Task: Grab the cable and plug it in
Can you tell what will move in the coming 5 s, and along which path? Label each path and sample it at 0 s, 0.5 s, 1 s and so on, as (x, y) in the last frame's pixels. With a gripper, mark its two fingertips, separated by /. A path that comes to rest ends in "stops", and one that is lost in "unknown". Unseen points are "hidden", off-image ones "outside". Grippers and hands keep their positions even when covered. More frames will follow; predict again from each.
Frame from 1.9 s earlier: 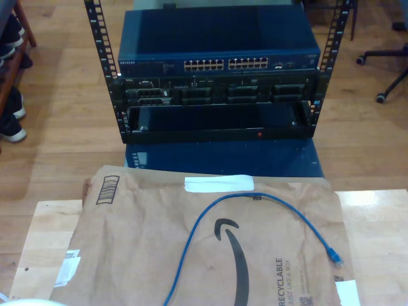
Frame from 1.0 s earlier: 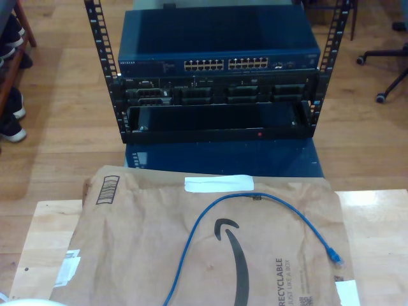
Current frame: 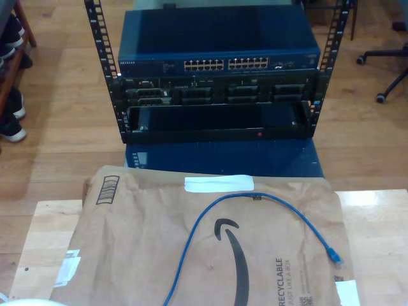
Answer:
blue ethernet cable: (244, 231) (244, 231) (244, 231) (244, 231) (244, 231) (244, 231) (244, 231) (244, 231) (244, 231) (244, 241) (272, 240)
robot's left gripper: outside outside outside outside outside/(21, 303) outside/(67, 285) outside/(77, 285) outside/(77, 285) outside/(81, 279) (78, 301)/(87, 265) (111, 242)/(114, 211)
robot's right gripper: outside outside outside outside outside (263, 229)/(287, 263) (181, 259)/(207, 293) (171, 260)/(193, 288) (175, 266)/(188, 284) (178, 271)/(180, 274) (227, 225)/(228, 228)

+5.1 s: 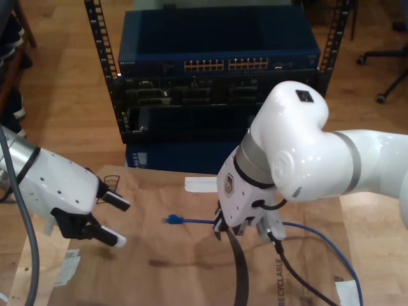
blue ethernet cable: (279, 240) (271, 233) (273, 227) (272, 224) (272, 223) (272, 223) (272, 223) (271, 223) (265, 225) (252, 227) (220, 208)
robot's left gripper: (120, 239)/(124, 208) (147, 199)/(152, 168) (146, 196)/(155, 164) (139, 185)/(148, 161) (143, 184)/(149, 167) (146, 181)/(150, 170) (148, 184)/(151, 175) (150, 181)/(151, 177) (149, 182)/(150, 178) (134, 174)/(137, 173) (102, 151)/(106, 150)
robot's right gripper: (221, 223)/(222, 226) (203, 212)/(203, 215) (208, 198)/(208, 202) (208, 193)/(208, 196) (208, 191)/(208, 195) (208, 191)/(208, 195) (208, 191)/(208, 195) (208, 192)/(208, 196) (208, 149)/(216, 197) (189, 98)/(195, 153) (161, 103)/(171, 165)

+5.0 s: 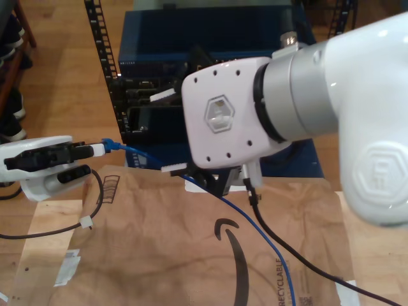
blue ethernet cable: (220, 208) (220, 207) (220, 208) (215, 208) (215, 210) (216, 211) (217, 212) (218, 213) (220, 213) (221, 214) (248, 205)
robot's left gripper: (102, 151)/(106, 150) (98, 154)/(103, 154) (96, 156)/(101, 155) (89, 158)/(94, 157) (89, 160)/(94, 159) (95, 163)/(100, 162) (95, 163)/(100, 163) (94, 163)/(100, 163) (95, 163)/(100, 163) (97, 164)/(102, 163) (70, 164)/(103, 162)
robot's right gripper: (161, 103)/(171, 165) (118, 112)/(131, 173) (134, 103)/(140, 164) (120, 115)/(128, 176) (111, 131)/(120, 184) (111, 139)/(117, 178) (111, 144)/(116, 172) (112, 147)/(115, 165) (112, 150)/(115, 165) (113, 153)/(114, 162) (129, 135)/(130, 142)

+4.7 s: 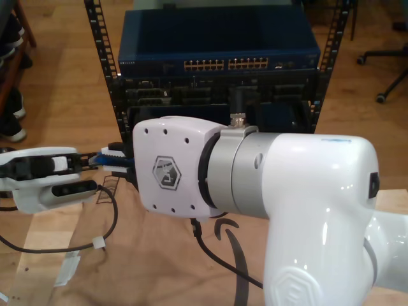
blue ethernet cable: (221, 214) (266, 200) (296, 199) (316, 207) (319, 207) (320, 207) (322, 214) (324, 223) (329, 237) (326, 240) (331, 238)
robot's left gripper: (70, 163)/(110, 161) (46, 178)/(76, 175) outside outside outside outside outside outside stops
robot's right gripper: (112, 154)/(113, 162) (164, 115)/(164, 122) (244, 110)/(243, 116) (261, 108)/(261, 114) (269, 109)/(269, 114) (269, 109)/(268, 115) (273, 120)/(273, 125) (272, 128)/(271, 133) (270, 141)/(270, 146) (273, 147)/(273, 152) (276, 141)/(276, 146)

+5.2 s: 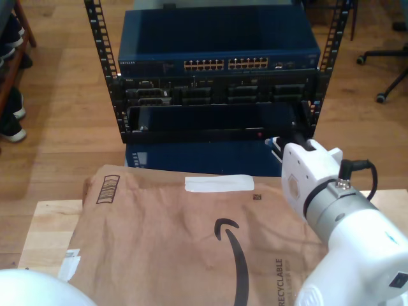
blue ethernet cable: (333, 239) (316, 231) (312, 205) (310, 202) (296, 194) (293, 189) (290, 184) (287, 178) (286, 179) (287, 176) (288, 172)
robot's right gripper: (279, 145)/(279, 150) (261, 142)/(261, 147) (260, 109)/(260, 115) (264, 112)/(263, 117) (242, 91)/(242, 96) (247, 78)/(246, 83) (248, 69)/(247, 73) (277, 69)/(275, 73) (280, 69)/(278, 73) (276, 71)/(275, 74) (272, 71)/(271, 75)

